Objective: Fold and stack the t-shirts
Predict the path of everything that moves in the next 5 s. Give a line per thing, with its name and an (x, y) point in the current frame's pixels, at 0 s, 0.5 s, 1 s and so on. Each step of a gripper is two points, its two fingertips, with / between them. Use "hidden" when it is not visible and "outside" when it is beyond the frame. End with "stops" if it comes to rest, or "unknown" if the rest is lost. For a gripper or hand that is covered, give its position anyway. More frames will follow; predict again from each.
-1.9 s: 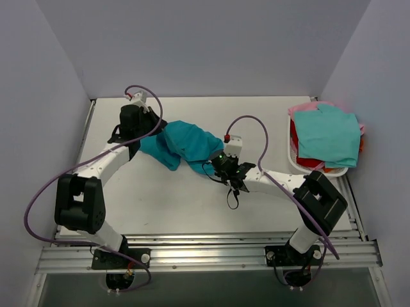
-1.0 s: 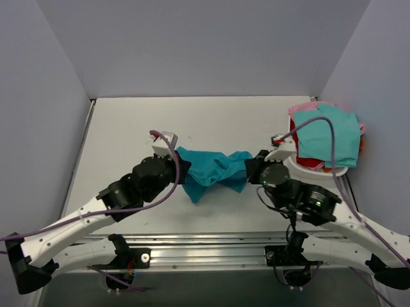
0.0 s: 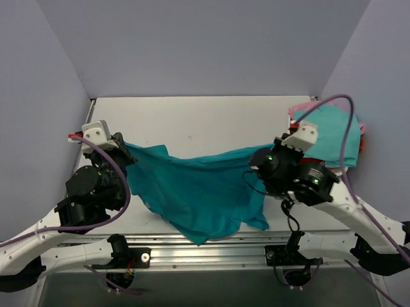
dark teal t-shirt: (199, 187) (192, 188) (184, 189) (176, 190) (174, 191) (174, 191) (174, 191) (174, 191) (174, 191) (174, 191) (172, 182)
left gripper: (137, 158)/(136, 161) (139, 156)/(137, 159) (140, 153)/(139, 156) (142, 151)/(140, 154) (143, 150)/(141, 152) (142, 150)/(141, 153) (142, 152)/(140, 154) (142, 152)/(140, 154) (142, 152)/(140, 155) (141, 153)/(140, 155) (126, 141)/(126, 144)
right gripper: (250, 162)/(251, 159) (224, 158)/(231, 156) (199, 154)/(210, 153) (173, 150)/(189, 150) (153, 155)/(170, 156) (146, 169)/(162, 170) (150, 176)/(163, 176) (150, 174)/(159, 174) (153, 170)/(156, 171) (154, 170)/(157, 171) (189, 143)/(191, 142)

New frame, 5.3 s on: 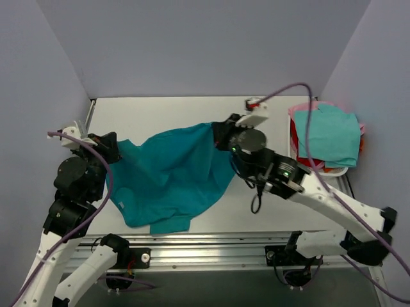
dark teal t-shirt: (171, 177) (189, 173) (200, 167) (193, 174) (185, 167) (184, 166) (186, 165) (187, 165) (189, 160) (191, 157) (192, 155)
left gripper: (116, 133)/(117, 137) (101, 124)/(102, 128) (127, 104)/(128, 107) (143, 108)/(144, 114) (131, 69)/(145, 88) (140, 101)/(142, 106) (143, 105)/(143, 109) (145, 107)/(144, 110) (140, 100)/(144, 107) (130, 90)/(142, 102) (141, 96)/(156, 114)
right gripper: (212, 126)/(213, 123) (250, 125)/(252, 122) (258, 108)/(259, 105) (226, 122)/(235, 119) (224, 101)/(260, 94) (217, 105)/(238, 97) (227, 111)/(239, 105) (237, 116)/(241, 113) (241, 117)/(245, 111) (236, 116)/(246, 103) (225, 123)/(237, 104)

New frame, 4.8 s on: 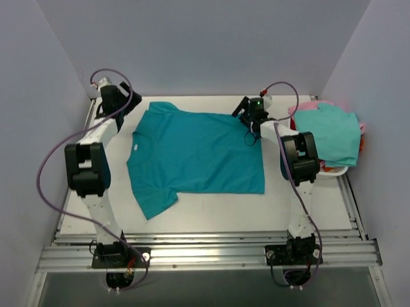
left gripper: (124, 82)/(141, 98) (178, 124)/(187, 147) (183, 149)/(191, 172) (159, 180)/(176, 198) (145, 194)/(165, 216) (145, 194)/(171, 215) (147, 191)/(171, 208) (155, 189)/(173, 203) (162, 194)/(172, 204) (163, 199)/(167, 205) (161, 200)/(163, 204)
right gripper: (233, 115)/(247, 98) (208, 140)/(216, 118) (222, 174)/(231, 151) (230, 193)/(243, 170) (226, 191)/(237, 168) (223, 190)/(233, 167) (222, 189)/(232, 165) (223, 188)/(233, 164) (224, 187)/(234, 163) (234, 194)/(246, 174) (238, 197)/(254, 178)

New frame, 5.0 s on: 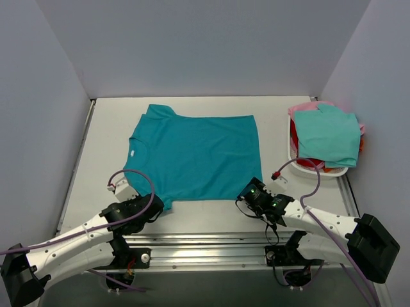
dark teal t-shirt: (190, 161) (190, 161) (190, 161) (189, 161) (191, 158) (192, 153) (191, 150) (191, 148) (192, 146) (194, 141) (194, 141)
left gripper: (161, 200)/(163, 204) (160, 200)/(162, 204) (159, 199)/(161, 203) (158, 194)/(160, 197) (156, 175)/(158, 178) (159, 154)/(161, 158) (160, 145)/(161, 148) (158, 144)/(158, 147) (159, 144)/(159, 147) (157, 134)/(159, 140) (153, 117)/(161, 131)
right gripper: (238, 197)/(254, 178) (244, 191)/(256, 181) (246, 188)/(257, 180) (247, 184)/(257, 176) (241, 173)/(251, 165) (232, 155)/(243, 147) (229, 139)/(240, 133) (228, 134)/(239, 128) (231, 132)/(242, 126) (236, 128)/(249, 123) (239, 121)/(258, 117)

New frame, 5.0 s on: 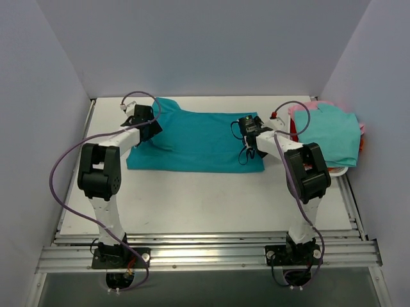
left gripper: (152, 116)/(161, 130) (137, 98)/(150, 113) (132, 85)/(148, 99) (146, 83)/(162, 95) (161, 95)/(166, 101) (167, 102)/(166, 105) (164, 102)/(163, 106) stops
right gripper: (239, 121)/(258, 117) (242, 113)/(260, 101) (244, 109)/(261, 92) (243, 114)/(259, 98) (244, 117)/(260, 102) (244, 118)/(261, 103) (245, 113)/(260, 97) (254, 112)/(268, 97) (251, 110)/(264, 95) (250, 116)/(253, 114) (250, 116)/(253, 114)

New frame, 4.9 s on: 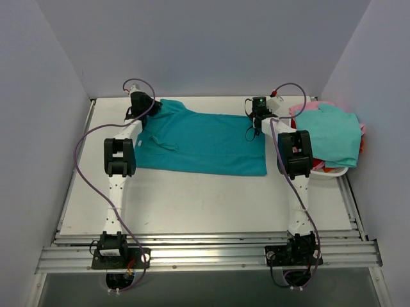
dark teal t-shirt: (197, 142) (198, 141) (198, 140) (200, 150) (200, 153) stops
left gripper: (162, 103)/(161, 106) (161, 98)/(160, 101) (160, 92)/(159, 95) (159, 112)/(158, 116) (154, 127)/(154, 130) (152, 127)/(160, 144) (147, 122)/(157, 141) (141, 117)/(152, 137) (136, 118)/(148, 138) (135, 124)/(147, 143) (135, 124)/(147, 143)
right gripper: (250, 116)/(252, 114) (250, 116)/(253, 114) (253, 115)/(256, 113) (257, 129)/(259, 127) (249, 143)/(252, 141) (244, 151)/(254, 137) (204, 138)/(215, 134) (175, 130)/(188, 133) (163, 133)/(177, 135) (159, 135)/(174, 137) (163, 133)/(176, 135)

